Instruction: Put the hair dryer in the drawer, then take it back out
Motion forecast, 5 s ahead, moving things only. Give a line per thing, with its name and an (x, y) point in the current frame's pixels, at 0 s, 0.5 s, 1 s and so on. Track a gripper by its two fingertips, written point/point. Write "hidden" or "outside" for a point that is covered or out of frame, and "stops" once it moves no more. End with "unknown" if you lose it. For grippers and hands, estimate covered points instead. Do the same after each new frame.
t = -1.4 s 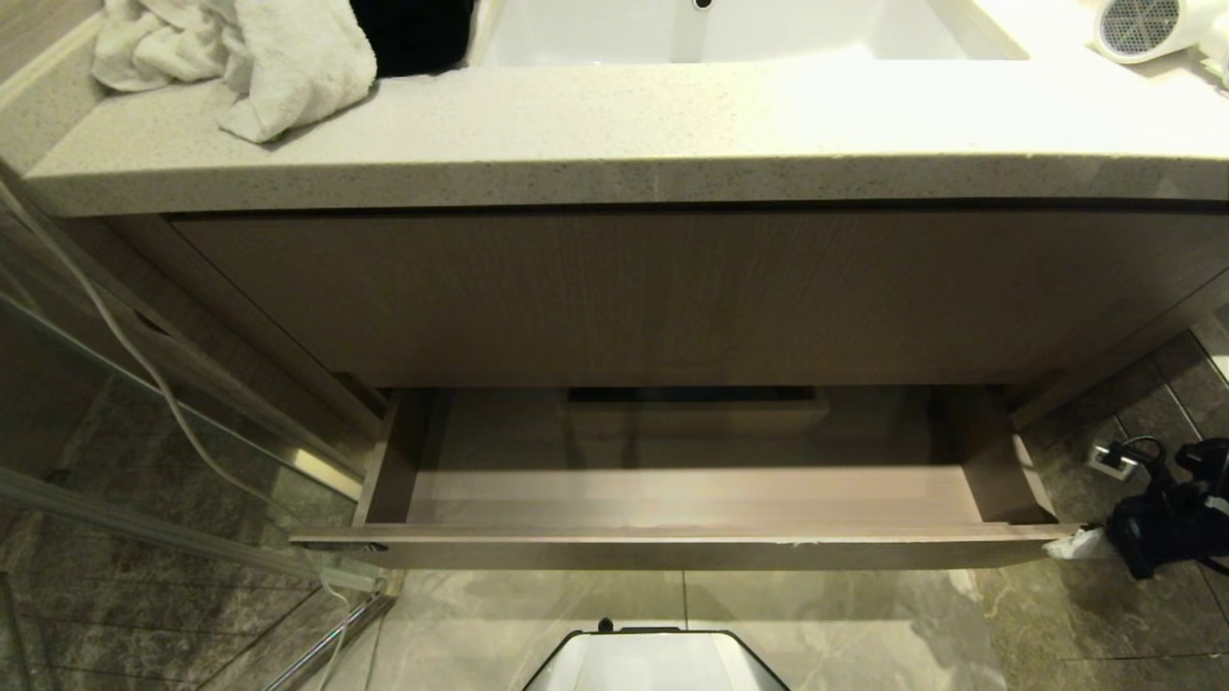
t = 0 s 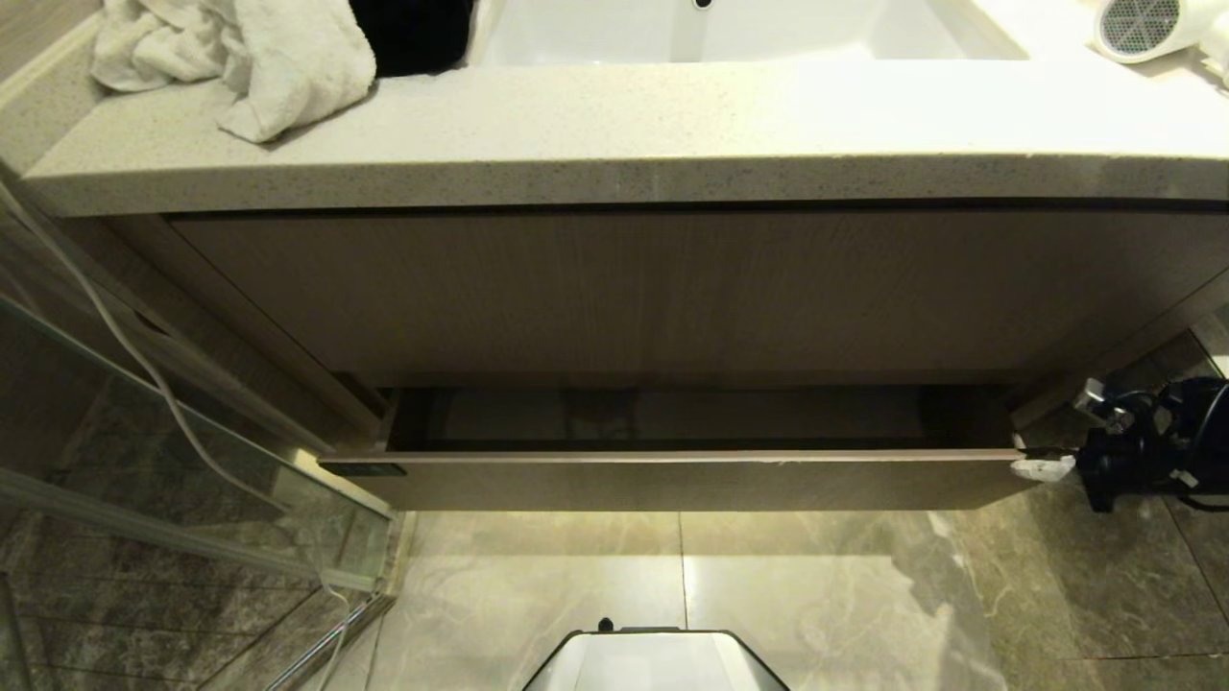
wooden vanity drawer: (695, 447) (696, 453) (698, 458) (699, 466) (695, 479) (695, 476) (691, 451) (693, 440) (693, 443) (692, 449) (695, 424)
robot's right gripper: (1007, 463)/(1008, 462) (1006, 451)/(1006, 450) (1048, 461)/(1049, 460) (1079, 557)/(1080, 556) (1049, 573)/(1050, 572) (1035, 544)/(1037, 543) (988, 428)/(990, 427) (987, 450)/(989, 450) (999, 511)/(1001, 510) (985, 483)/(986, 482) (982, 412)/(984, 412)

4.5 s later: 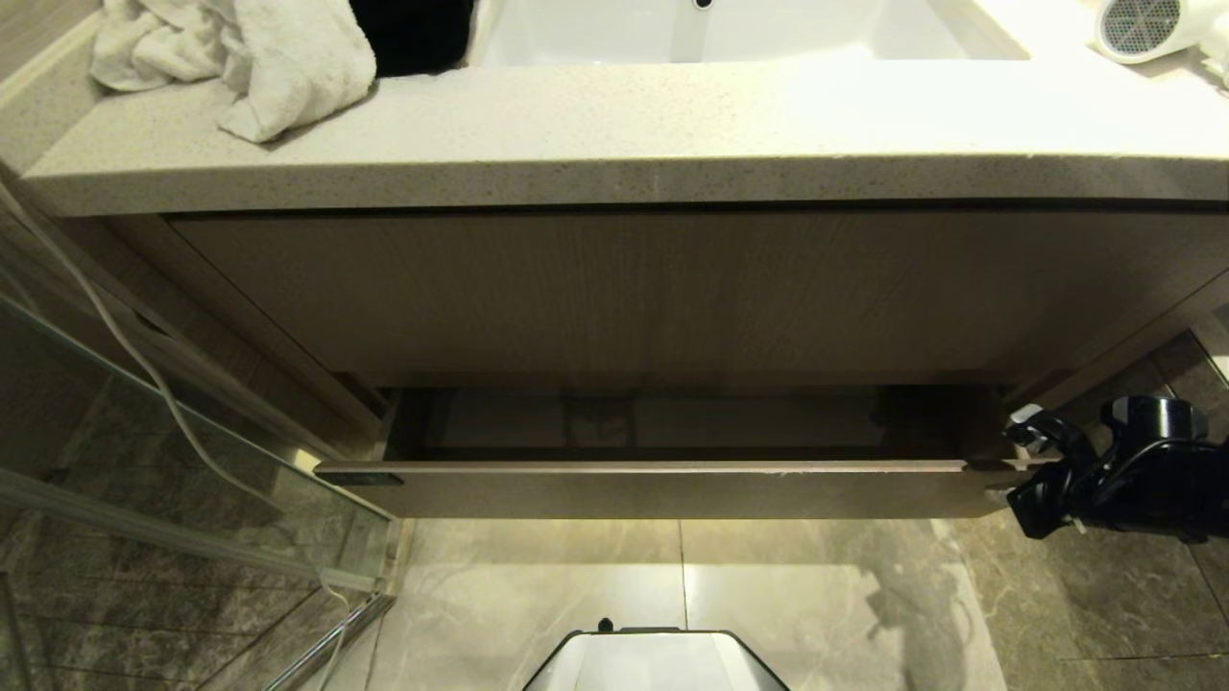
wooden vanity drawer: (691, 451) (695, 426) (698, 417) stops
robot's right gripper: (985, 485)/(986, 484) (983, 416)/(984, 416) (989, 434)/(991, 433) (1016, 501)/(1017, 500) (1068, 540)/(1070, 539) (1131, 679)/(1134, 678) (1216, 680)/(1219, 679) outside outside outside outside

